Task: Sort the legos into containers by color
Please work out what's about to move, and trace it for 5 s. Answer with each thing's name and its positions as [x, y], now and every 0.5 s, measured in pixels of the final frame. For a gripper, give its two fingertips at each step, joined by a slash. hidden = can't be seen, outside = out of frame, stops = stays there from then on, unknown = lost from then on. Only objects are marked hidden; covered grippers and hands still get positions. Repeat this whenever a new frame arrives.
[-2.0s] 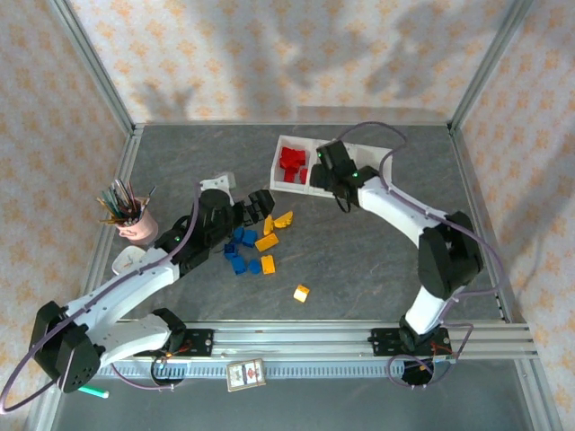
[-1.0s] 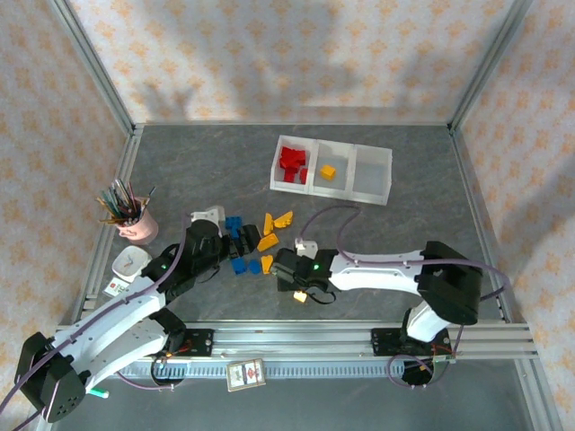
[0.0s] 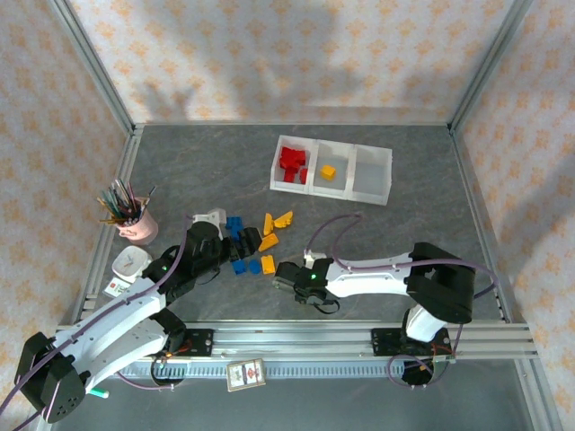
robot's left gripper: [233, 242]/[258, 234] [240, 237]/[264, 229] [257, 214]/[281, 205] [260, 203]/[285, 194] [254, 199]/[279, 190] [233, 215]/[258, 206] [222, 224]/[247, 213] [221, 224]/[246, 213] [221, 224]/[246, 213] [233, 220]/[259, 210] [256, 206]/[281, 199]
robot's right gripper: [304, 291]/[315, 292] [309, 253]/[318, 254] [327, 177]/[337, 179] [328, 156]/[342, 159] [311, 165]/[332, 166] [278, 218]/[303, 215] [273, 218]/[298, 222] [279, 210]/[297, 217] [283, 213]/[289, 215] [301, 187]/[306, 189] [334, 152]/[337, 154]

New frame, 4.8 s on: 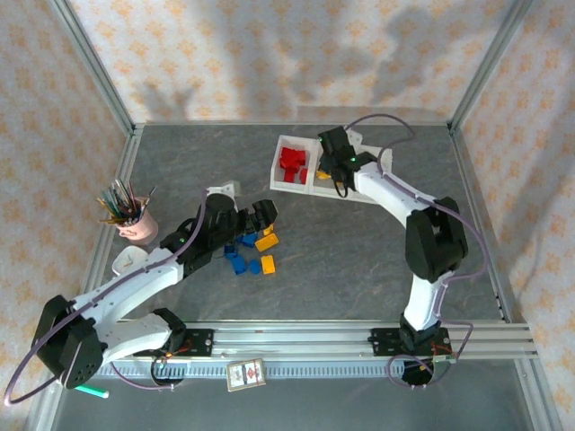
narrow yellow lego: [269, 224] [269, 224] [269, 224] [269, 224] hidden hidden hidden hidden hidden [338, 164] [338, 164]
robot's left gripper: [247, 214]/[273, 206] [259, 202]/[285, 195] [244, 204]/[269, 196] [221, 220]/[245, 209] [217, 225]/[242, 212] [219, 225]/[243, 213] [231, 214]/[257, 204] [249, 202]/[275, 194] [247, 198]/[274, 190] [229, 208]/[255, 199] [212, 225]/[237, 213]
robot's right gripper: [332, 161]/[335, 162] [328, 148]/[340, 152] [298, 173]/[319, 175] [262, 218]/[285, 216] [261, 223]/[276, 222] [267, 219]/[272, 219] [307, 176]/[313, 177] [331, 158]/[336, 159] [324, 160]/[342, 163] [291, 199]/[314, 198] [264, 237]/[289, 234]

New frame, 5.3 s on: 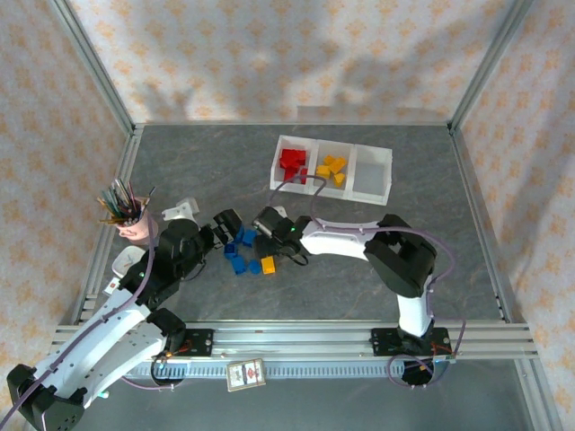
robot's left gripper: [209, 227]/[234, 214] [208, 227]/[233, 214] [207, 227]/[232, 214] [218, 224]/[243, 212] [238, 209]/[264, 198] [241, 201]/[266, 190] [231, 210]/[255, 199] [209, 226]/[235, 214] [203, 240]/[228, 228] stops
robot's right gripper: [260, 247]/[287, 240] [253, 247]/[278, 237] [259, 244]/[276, 237] [283, 215]/[302, 213] [321, 161]/[340, 163] [316, 143]/[340, 147] [293, 183]/[319, 183] [261, 245]/[285, 240] [257, 260]/[276, 257] [270, 265]/[286, 263] [274, 261]/[284, 260]

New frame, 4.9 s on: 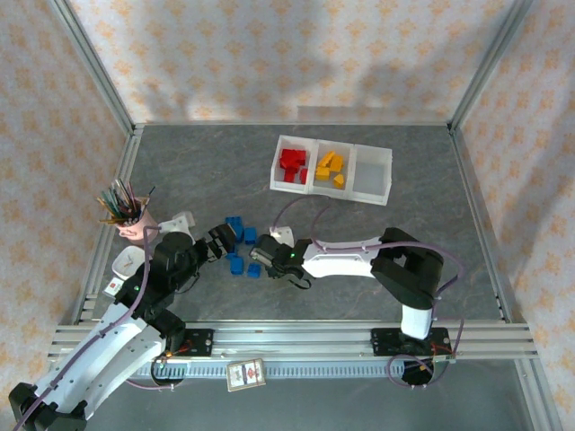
robot's left gripper: [203, 240]/[229, 229] [216, 237]/[241, 227] [231, 223]/[255, 214] [234, 214]/[259, 206] [218, 215]/[243, 206] [193, 240]/[218, 227] [192, 244]/[217, 230] [196, 242]/[222, 228] [217, 229]/[243, 219] [238, 215]/[263, 207] [241, 209]/[266, 200]
robot's right gripper: [273, 263]/[283, 262] [291, 229]/[300, 229] [330, 175]/[338, 177] [326, 153]/[341, 156] [295, 187]/[318, 187] [255, 237]/[278, 232] [242, 240]/[258, 236] [255, 237]/[263, 236] [316, 207]/[324, 208] [369, 172]/[377, 175] [361, 163]/[376, 169]

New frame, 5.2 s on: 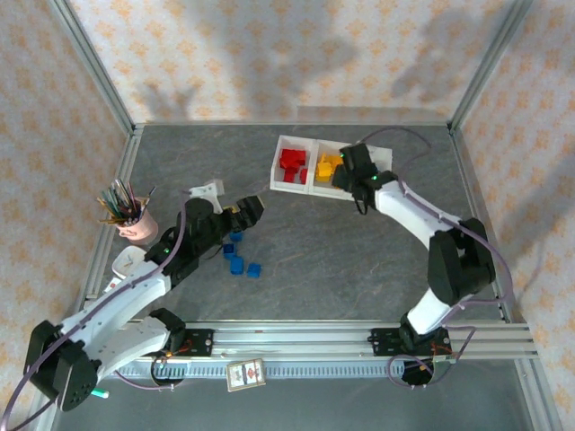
small blue lego: [254, 270] hidden hidden hidden hidden hidden hidden hidden hidden [359, 171] [359, 171]
robot's left gripper: [235, 208]/[259, 200] [206, 232]/[231, 222] [194, 241]/[218, 227] [194, 241]/[219, 227] [201, 239]/[226, 226] [227, 224]/[253, 214] [241, 212]/[266, 204] [243, 207]/[268, 199] [222, 210]/[247, 201] [194, 231]/[219, 218] [186, 237]/[211, 222]
robot's right gripper: [341, 174]/[358, 179] [272, 237]/[294, 235] [243, 274]/[265, 268] [249, 271]/[263, 267] [266, 263]/[276, 261] [324, 203]/[334, 206] [356, 168]/[365, 172] [360, 158]/[377, 165] [308, 179]/[331, 181] [245, 248]/[271, 242] [224, 266]/[250, 259]

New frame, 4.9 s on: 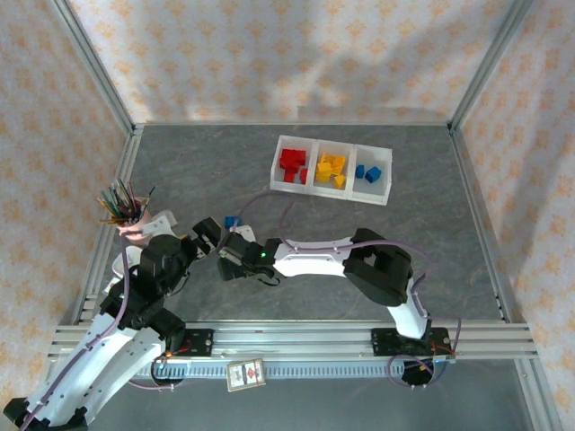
robot's left gripper: [187, 237]/[212, 222] [184, 238]/[209, 223] [189, 238]/[214, 223] [211, 227]/[236, 216] [237, 220]/[263, 212] [242, 212]/[268, 205] [214, 214]/[240, 205] [183, 232]/[209, 217] [172, 237]/[199, 221] [185, 235]/[212, 221] [217, 219]/[244, 210]
robot's right gripper: [226, 266]/[252, 259] [231, 264]/[247, 259] [243, 264]/[252, 262] [295, 232]/[304, 232] [357, 181]/[365, 185] [360, 163]/[376, 170] [292, 194]/[315, 196] [221, 241]/[246, 236] [219, 249]/[234, 246] [238, 247]/[248, 246] [323, 204]/[332, 207]

